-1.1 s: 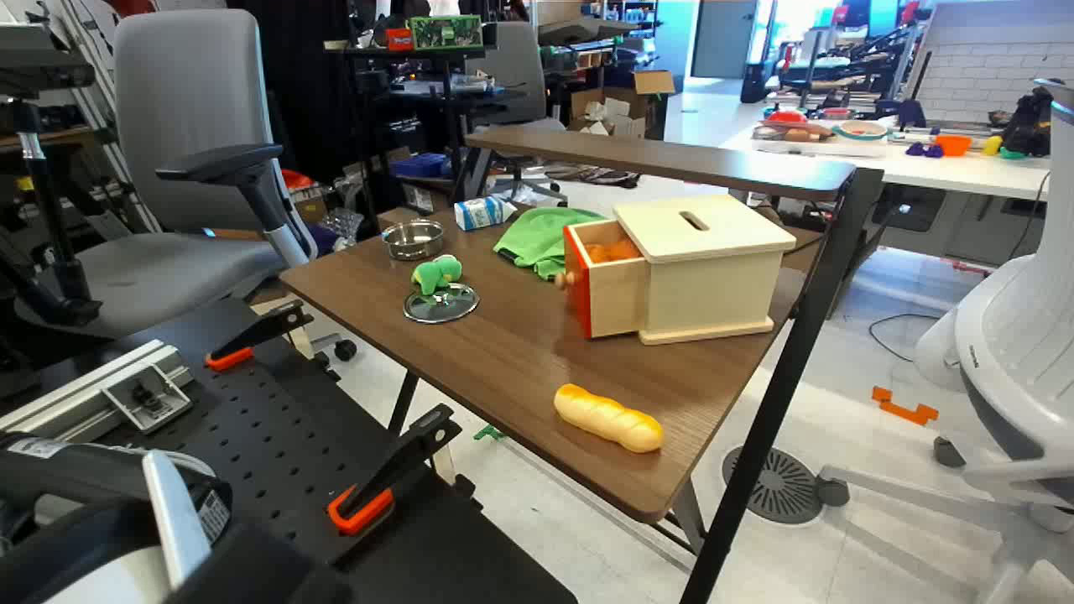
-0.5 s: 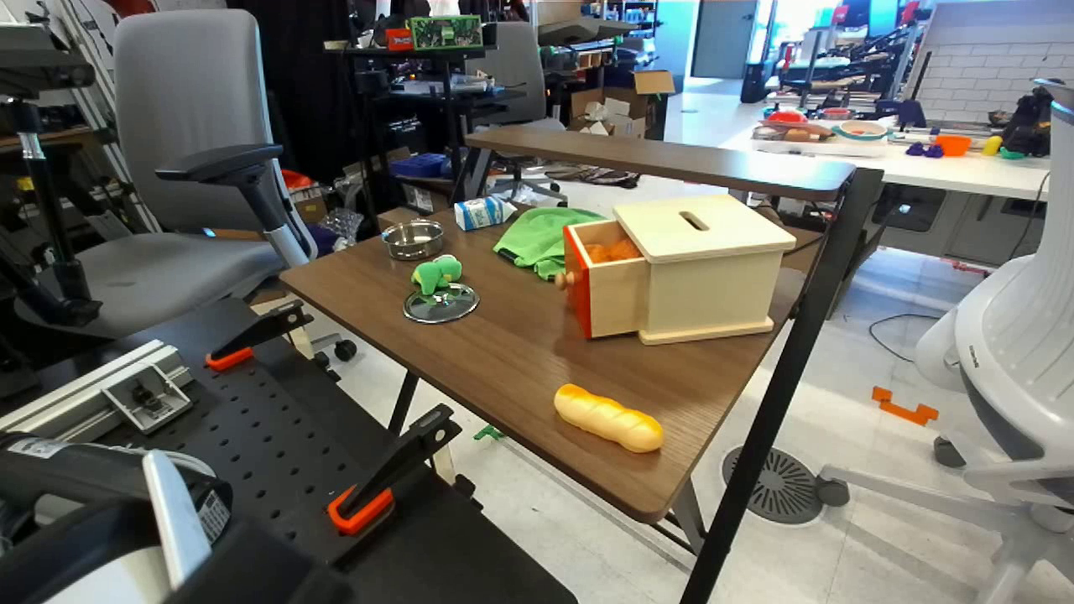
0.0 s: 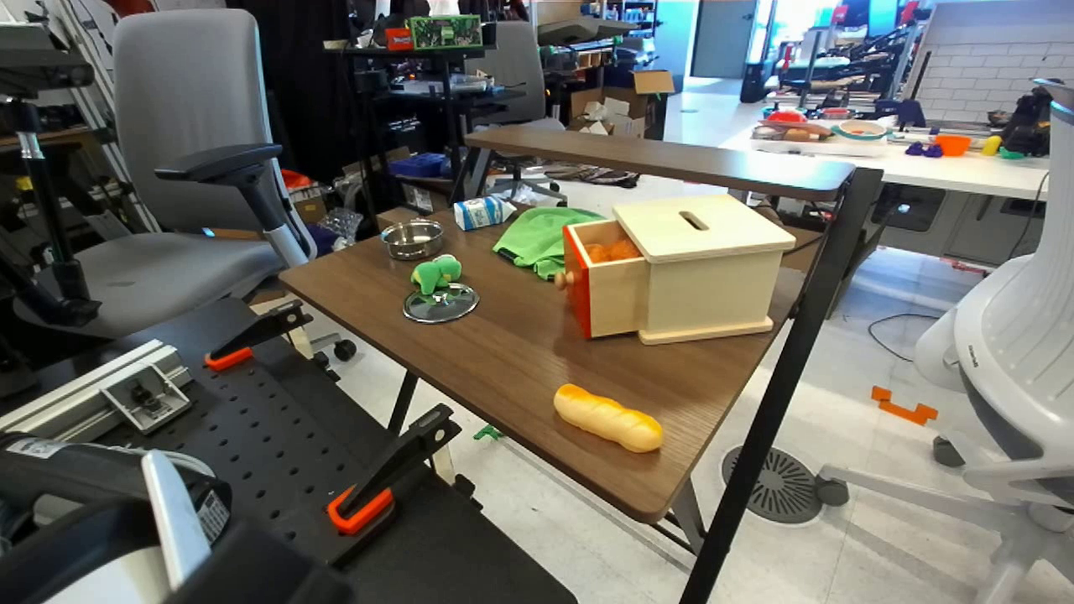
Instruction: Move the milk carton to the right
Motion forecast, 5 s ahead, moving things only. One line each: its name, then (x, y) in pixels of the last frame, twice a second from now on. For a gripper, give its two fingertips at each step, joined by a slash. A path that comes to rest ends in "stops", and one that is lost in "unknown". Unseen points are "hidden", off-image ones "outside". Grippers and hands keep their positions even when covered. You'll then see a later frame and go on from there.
blue and white milk carton: (483, 211) (483, 211) (483, 211) (483, 211) (483, 211) (483, 211) (483, 211) (484, 211) (485, 210) (475, 179) (467, 163)
gripper: outside (373, 43)/(341, 51) (401, 97)/(375, 90) (416, 136)/(399, 127) (422, 172)/(407, 163) (459, 189)/(443, 182) (474, 206)/(458, 199) (478, 215)/(465, 208) (473, 219)/(466, 216) (475, 190)/(466, 187) (453, 154)/(440, 154)

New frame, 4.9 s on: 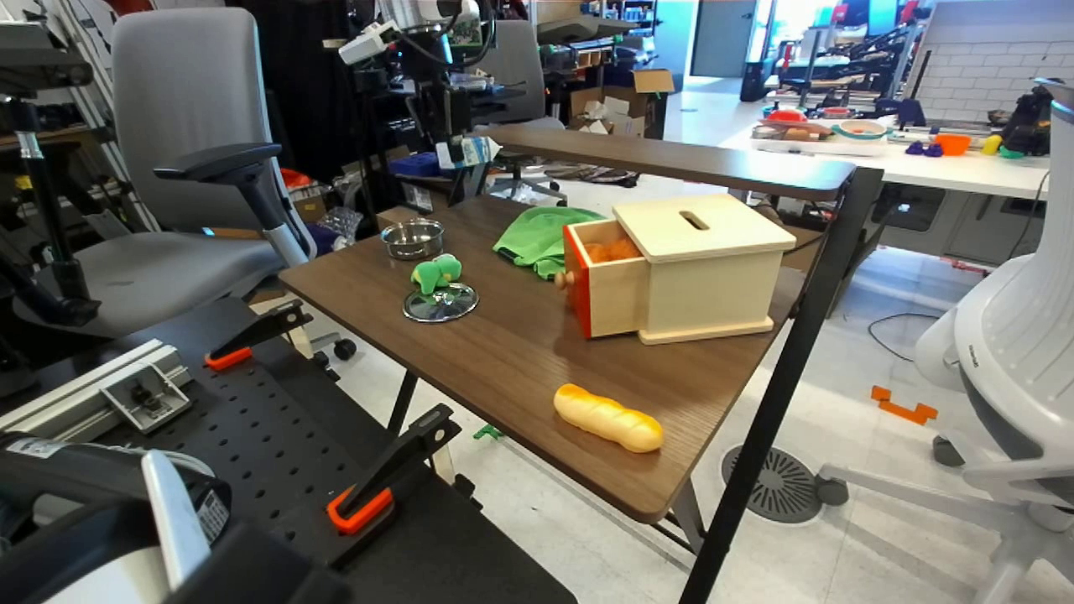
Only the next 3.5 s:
blue and white milk carton: (467, 153) (469, 192) (471, 232) (477, 290) (487, 342) (495, 368) (503, 364) (510, 361)
gripper: (460, 160)/(447, 160) (441, 153)/(426, 156) (436, 216)/(420, 217) (453, 305)/(439, 298) (449, 372)/(439, 360) (473, 382)/(465, 369) (484, 371)/(477, 359) (487, 366)/(471, 344)

